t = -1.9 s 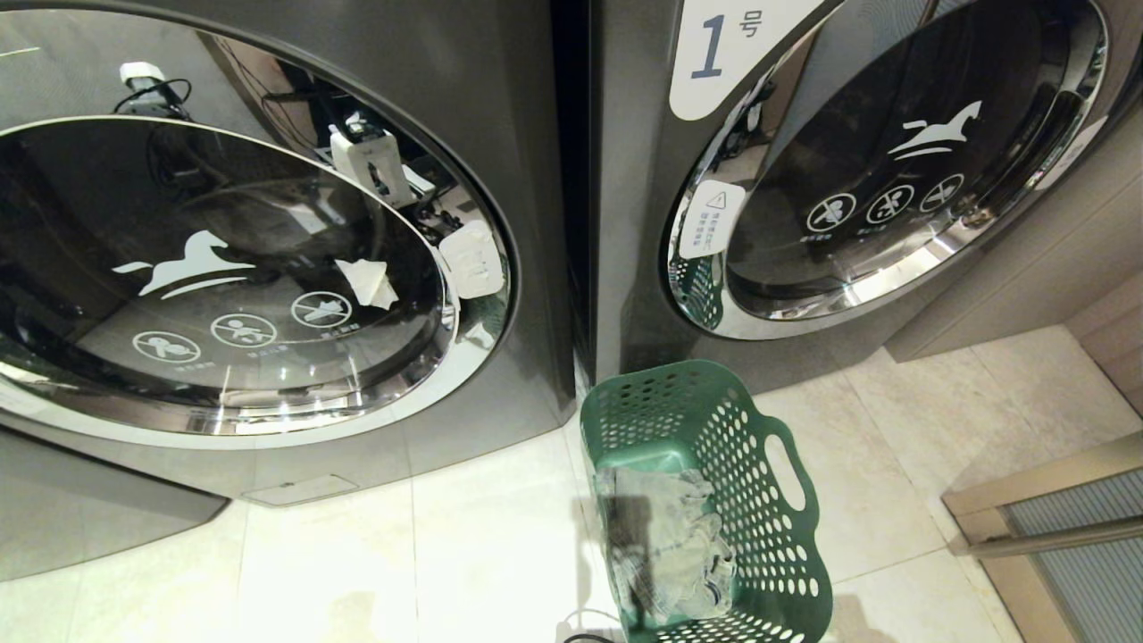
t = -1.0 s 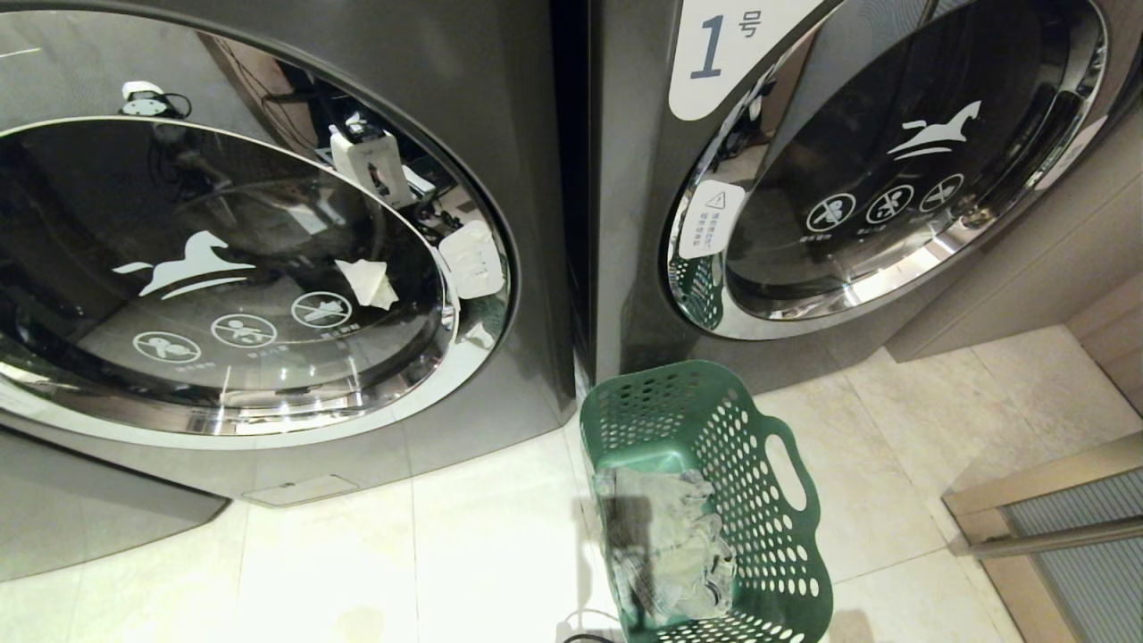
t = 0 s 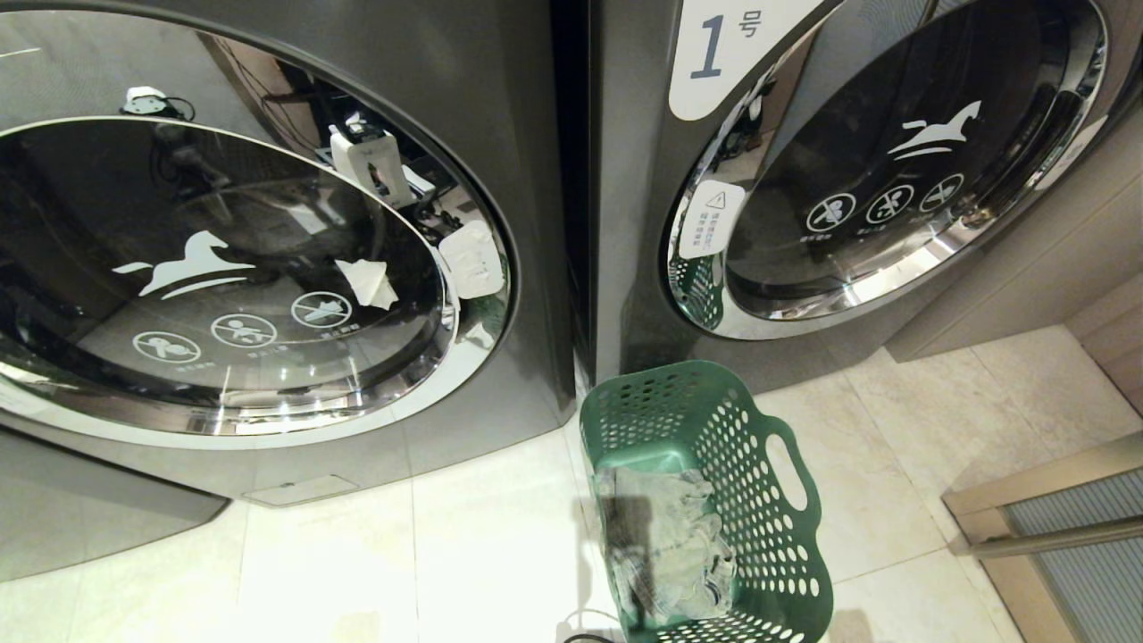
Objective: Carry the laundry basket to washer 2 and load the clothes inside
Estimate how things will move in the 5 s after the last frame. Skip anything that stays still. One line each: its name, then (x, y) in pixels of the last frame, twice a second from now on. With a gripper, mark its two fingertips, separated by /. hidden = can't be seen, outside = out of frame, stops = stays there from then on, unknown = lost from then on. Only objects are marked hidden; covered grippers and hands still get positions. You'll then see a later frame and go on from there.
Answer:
round chrome-rimmed washer door: (214, 236) (214, 236) (214, 236) (230, 252) (253, 282) (282, 316) (305, 334) (305, 334) (307, 333) (314, 325) (330, 310)

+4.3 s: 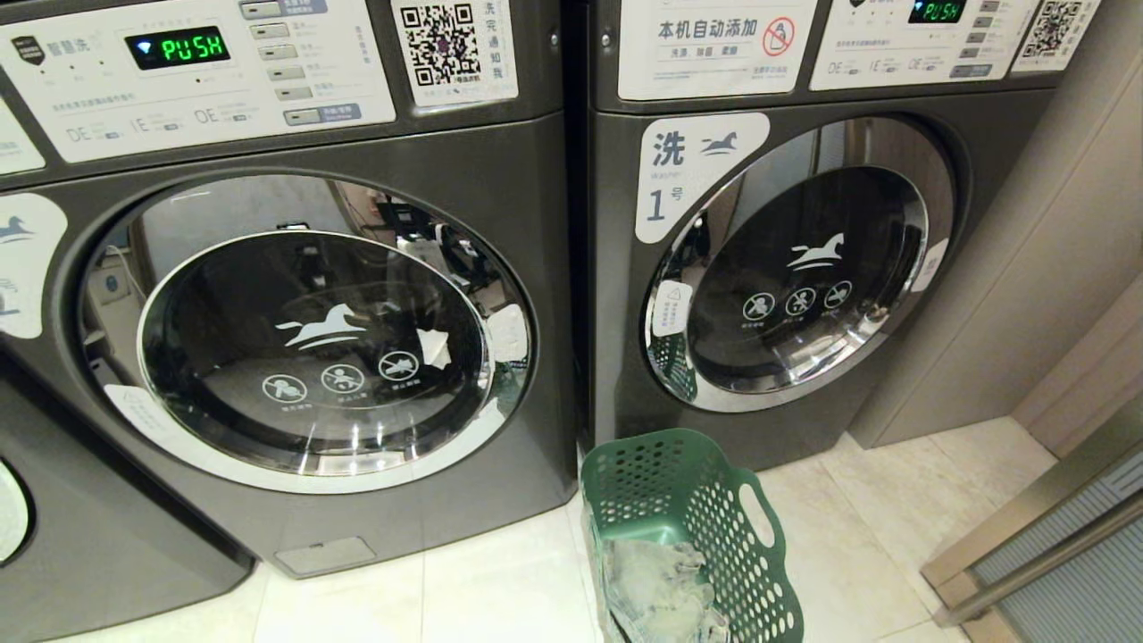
round chrome-rimmed washer door: (307, 332) (322, 317) (336, 304) (336, 304) (377, 294) (454, 284) (539, 275) (506, 274) (456, 274) (405, 275) (356, 275)

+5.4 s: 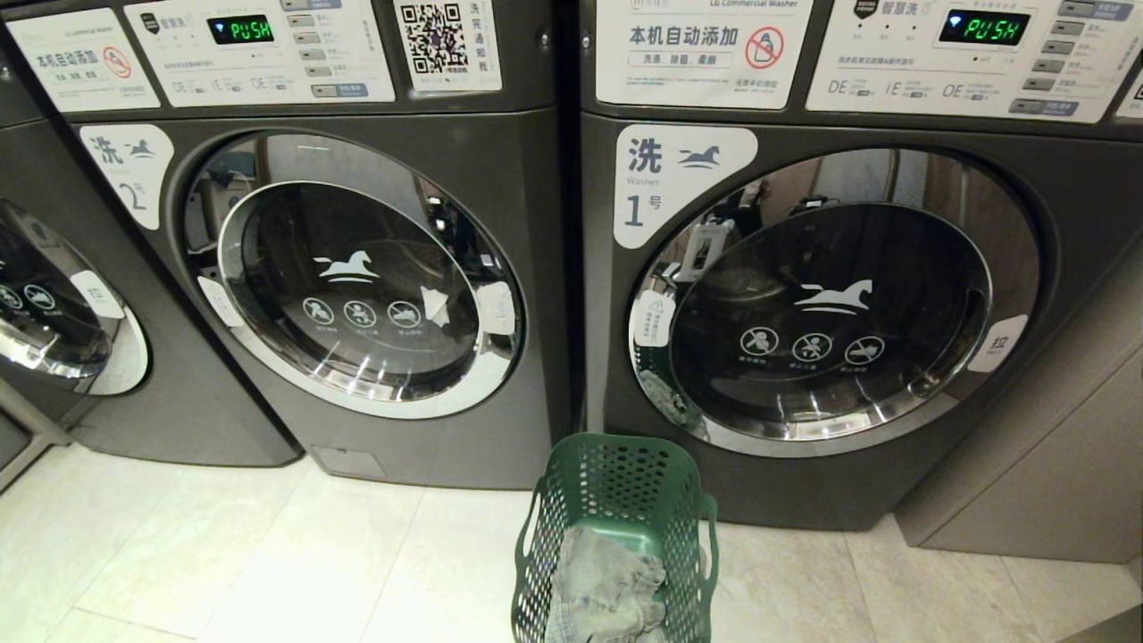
round chrome-rimmed washer door: (352, 275) (352, 275) (272, 296) (203, 315) stops
robot's left gripper: outside outside outside outside outside outside (154, 419)/(173, 412) (285, 379)/(334, 362) (285, 374)/(336, 369) (293, 353)/(336, 358) (299, 346)/(339, 361)

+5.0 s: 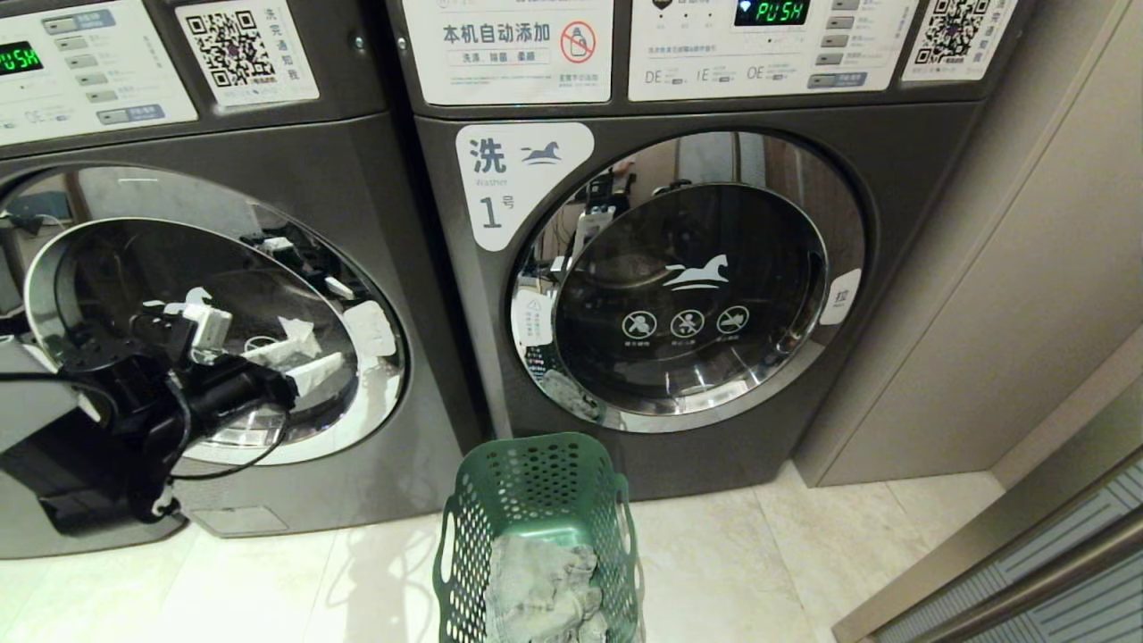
robot's left gripper: (299, 346)/(339, 361) (328, 336)/(364, 356) (335, 336)/(371, 355) (352, 331)/(388, 351) (361, 329)/(396, 349) (373, 329)/(406, 350) (392, 330)/(420, 351) (407, 338)/(425, 366) (412, 350)/(426, 382) (405, 353)/(421, 385) (323, 353)/(344, 381)

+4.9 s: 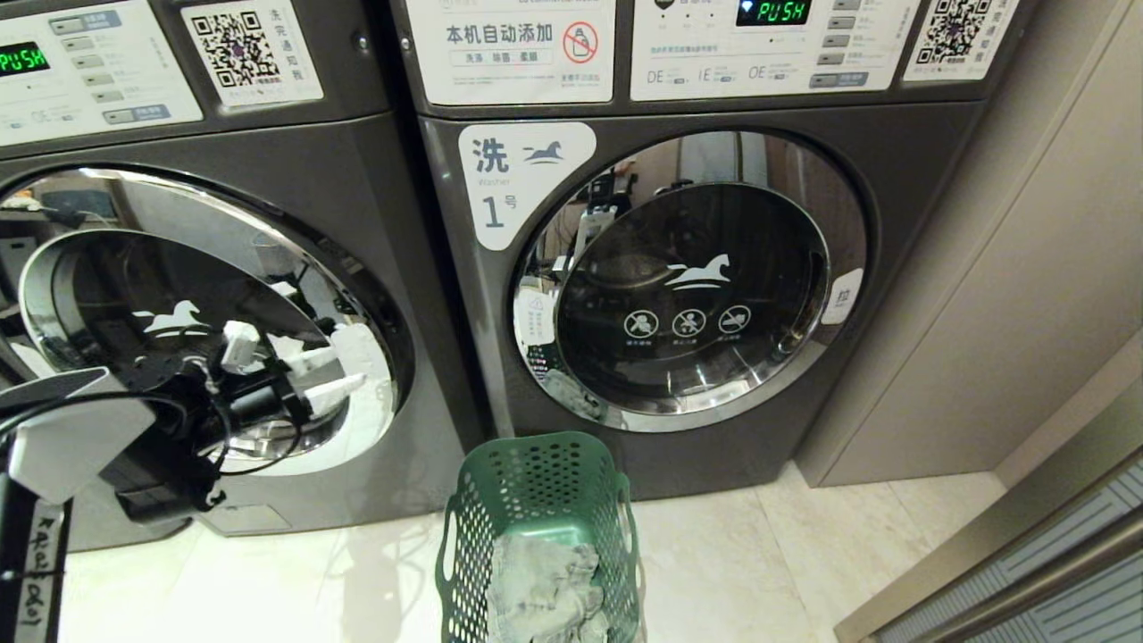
round chrome-rimmed washer door: (188, 321) (180, 329) (163, 350) (117, 427) (67, 483) (24, 505) (11, 509) (22, 506) (41, 498) (30, 502) (0, 509)
robot's left gripper: (335, 352)/(356, 381) (284, 357)/(309, 382) (3, 328)/(59, 347) outside outside outside outside outside outside outside outside

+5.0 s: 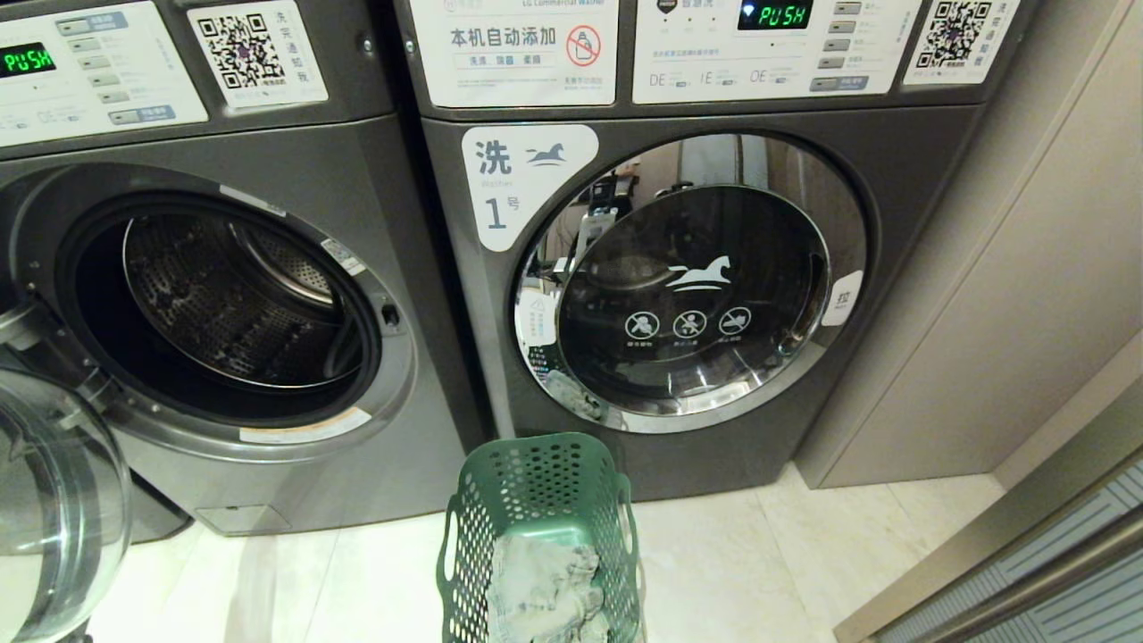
round chrome-rimmed washer door: (0, 509) (0, 501) (0, 485) (0, 464) (0, 456) (0, 464) (0, 463) (0, 463) (0, 463) (2, 463) (28, 468)
robot's left gripper: outside outside outside outside (142, 571)/(146, 570) outside outside outside stops

